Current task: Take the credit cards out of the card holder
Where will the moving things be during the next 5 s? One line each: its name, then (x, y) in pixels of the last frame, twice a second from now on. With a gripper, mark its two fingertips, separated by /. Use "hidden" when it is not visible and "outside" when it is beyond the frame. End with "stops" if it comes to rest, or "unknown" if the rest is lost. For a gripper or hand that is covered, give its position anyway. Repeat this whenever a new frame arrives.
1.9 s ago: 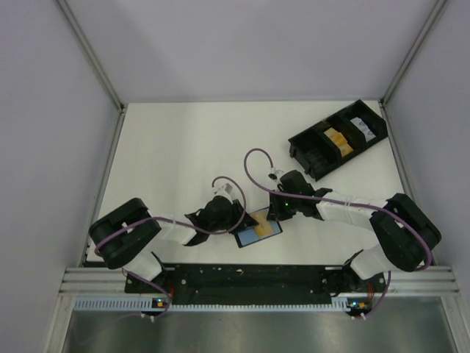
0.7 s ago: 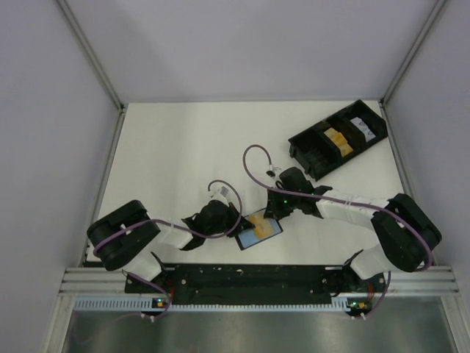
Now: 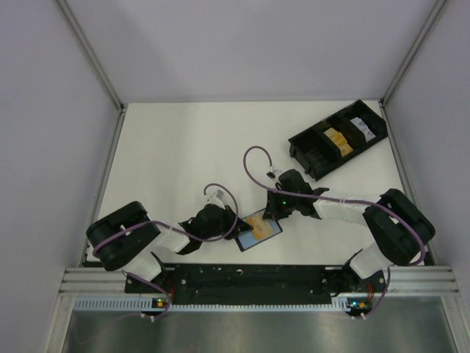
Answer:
gold credit card: (260, 227) (260, 227) (260, 227) (259, 227) (257, 229) (254, 231) (251, 232) (245, 231) (241, 232) stops
robot's left gripper: (252, 228)/(253, 228) (252, 230)/(252, 230) (252, 230)/(252, 230) (252, 230)/(252, 230) (248, 233)/(248, 233) (246, 233)/(246, 233) (244, 234)/(244, 234) (241, 232)/(241, 232) (236, 227)/(236, 227) (215, 230)/(229, 225) (217, 227)/(227, 222)
robot's right gripper: (264, 217)/(264, 217) (264, 217)/(264, 217) (263, 217)/(263, 217) (262, 218)/(262, 218) (263, 218)/(263, 218) (264, 218)/(264, 218) (259, 221)/(259, 221) (261, 218)/(261, 218) (255, 214)/(261, 213) (250, 223)/(258, 219) (247, 224)/(250, 222)

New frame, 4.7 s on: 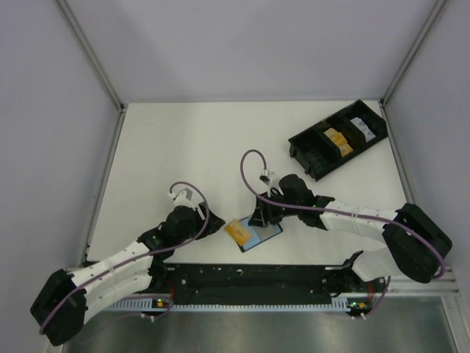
gold credit card: (238, 232) (238, 232) (238, 232) (235, 227) (228, 208) (227, 201) (230, 196) (235, 193) (241, 208) (243, 217) (240, 207)
robot's left gripper: (211, 227)/(224, 221) (221, 227)/(230, 223) (227, 228)/(233, 225) (227, 224)/(227, 224) (217, 207)/(217, 207) (216, 200)/(216, 200) (218, 197)/(218, 197) (219, 197)/(218, 194) (226, 199)/(232, 200) (239, 212)/(239, 212) (236, 204)/(236, 204)
robot's right gripper: (249, 223)/(256, 219) (246, 227)/(249, 225) (246, 233)/(248, 232) (245, 231)/(247, 231) (243, 210)/(250, 208) (233, 206)/(237, 206) (230, 203)/(232, 203) (235, 200)/(235, 200) (244, 214)/(244, 214) (247, 222)/(247, 222) (243, 208)/(244, 206)

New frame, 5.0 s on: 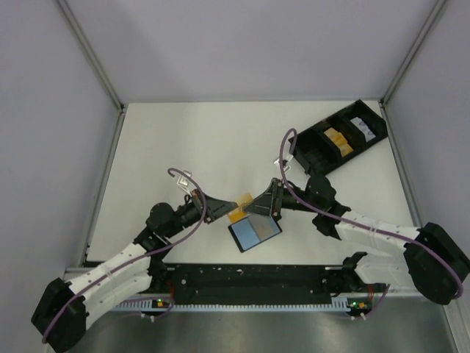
gold credit card: (240, 207) (243, 197) (242, 190) (260, 176) (304, 142) (333, 133) (337, 130) (335, 134) stops
robot's left gripper: (236, 204)/(236, 204) (237, 194)/(237, 194) (236, 188)/(236, 188) (230, 189)/(232, 185) (196, 156)/(213, 154) (186, 169)/(209, 172) (180, 169)/(204, 172) (180, 169)/(203, 172) (195, 176)/(215, 178) (228, 218)/(243, 218) (238, 227)/(248, 227)
robot's right gripper: (243, 208)/(244, 206) (242, 196)/(242, 196) (242, 194)/(242, 194) (250, 188)/(250, 188) (305, 145)/(305, 145) (335, 136)/(335, 136) (335, 133)/(335, 133) (330, 134)/(334, 139) (337, 124)/(349, 133) (278, 190)/(289, 190) (264, 217)/(270, 215)

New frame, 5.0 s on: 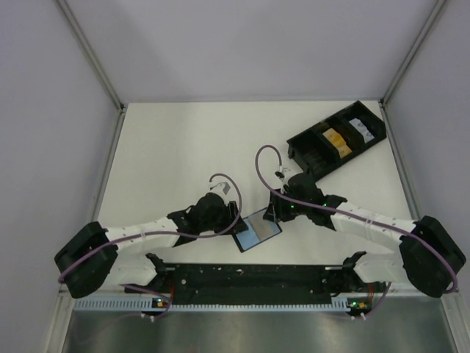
robot's left gripper: (238, 228)/(248, 227) (242, 231)/(246, 230) (244, 232)/(248, 232) (246, 233)/(250, 233) (236, 231)/(240, 230) (243, 226)/(250, 224) (252, 226)/(260, 223) (249, 221)/(256, 217) (249, 220)/(256, 217) (250, 224)/(256, 221) (251, 228)/(257, 225)
robot's right gripper: (264, 217)/(270, 215) (264, 224)/(270, 223) (265, 225)/(270, 224) (255, 228)/(258, 227) (248, 232)/(252, 231) (266, 220)/(269, 219) (271, 221)/(273, 220) (268, 225)/(270, 225) (268, 221)/(269, 221) (267, 222)/(268, 222) (265, 223)/(266, 223)

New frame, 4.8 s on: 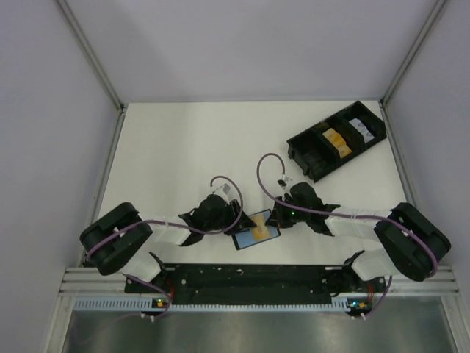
gold credit card: (259, 227) (259, 228) (257, 229) (252, 231) (246, 229) (243, 221) (246, 217) (251, 221) (257, 225) (259, 231) (254, 221)
robot's left gripper: (250, 228)/(256, 225) (252, 230)/(255, 228) (252, 231)/(252, 231) (246, 235)/(246, 235) (239, 232)/(239, 232) (238, 222)/(238, 222) (239, 216)/(239, 216) (233, 215)/(241, 215) (238, 208)/(249, 221) (256, 224)/(258, 228) (250, 213)/(250, 213)
robot's right gripper: (266, 223)/(266, 223) (266, 224)/(266, 224) (265, 224)/(265, 224) (265, 224)/(265, 224) (266, 222)/(268, 222) (255, 220)/(262, 220) (250, 216)/(251, 216) (256, 218)/(256, 218) (262, 226)/(262, 226) (265, 233)/(265, 233) (263, 222)/(267, 215)

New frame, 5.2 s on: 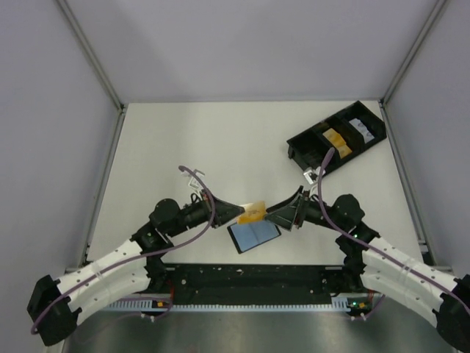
gold credit card: (251, 213) (261, 201) (266, 196) (274, 184) (304, 158) (336, 139) (337, 128) (335, 128) (334, 134) (335, 137) (335, 138)
robot's left gripper: (244, 209)/(244, 209) (252, 197)/(252, 197) (257, 195)/(257, 195) (244, 196)/(249, 196) (190, 167)/(210, 167) (176, 184)/(199, 186) (172, 184)/(195, 186) (171, 184)/(194, 186) (171, 184)/(194, 186) (171, 184)/(194, 186) (186, 187)/(206, 189)
robot's right gripper: (264, 215)/(267, 209) (264, 204)/(265, 202) (265, 200)/(265, 200) (271, 190)/(271, 190) (305, 157)/(305, 157) (338, 142)/(338, 142) (338, 126)/(338, 126) (331, 133)/(331, 133) (331, 135)/(334, 137) (340, 123)/(353, 130) (299, 142)/(316, 144)

